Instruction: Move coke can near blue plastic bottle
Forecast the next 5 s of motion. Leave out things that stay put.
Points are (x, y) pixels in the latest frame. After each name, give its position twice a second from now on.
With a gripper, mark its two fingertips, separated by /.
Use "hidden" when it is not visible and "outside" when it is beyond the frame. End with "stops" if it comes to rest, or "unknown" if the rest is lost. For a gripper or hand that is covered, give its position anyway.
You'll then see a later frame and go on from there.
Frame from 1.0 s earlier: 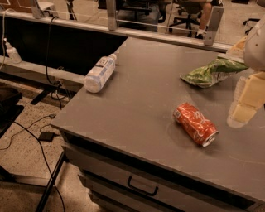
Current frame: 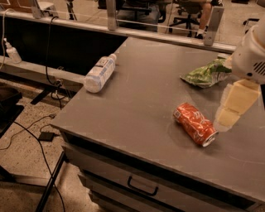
red coke can: (195, 124) (195, 124) (195, 124) (195, 124) (195, 124) (195, 124) (195, 124) (196, 123) (197, 122) (197, 122) (195, 114)
robot gripper with yellow fingers: (221, 128)/(225, 65) (209, 141)/(223, 76) (198, 154)/(222, 87) (194, 157)/(220, 95) (193, 156)/(220, 96) (189, 151)/(218, 98) (187, 149)/(217, 99) (195, 140)/(211, 115) (198, 136)/(209, 120) (198, 136)/(209, 120) (196, 129)/(207, 113)

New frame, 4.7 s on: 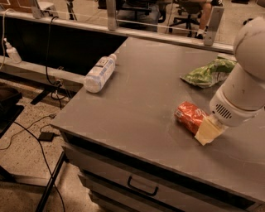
red coke can: (197, 122) (194, 111) (181, 101) (164, 91) (149, 86) (136, 82) (129, 81) (125, 82) (122, 84) stops
robot gripper with yellow fingers: (198, 136)/(210, 120) (195, 126)/(206, 109) (183, 115)/(194, 99) (167, 105)/(176, 89) (154, 98)/(161, 83) (142, 94)/(148, 79) (136, 93)/(141, 77) (132, 95)/(138, 77) (128, 99)/(136, 76) (121, 106)/(140, 67) (130, 96)/(149, 57)

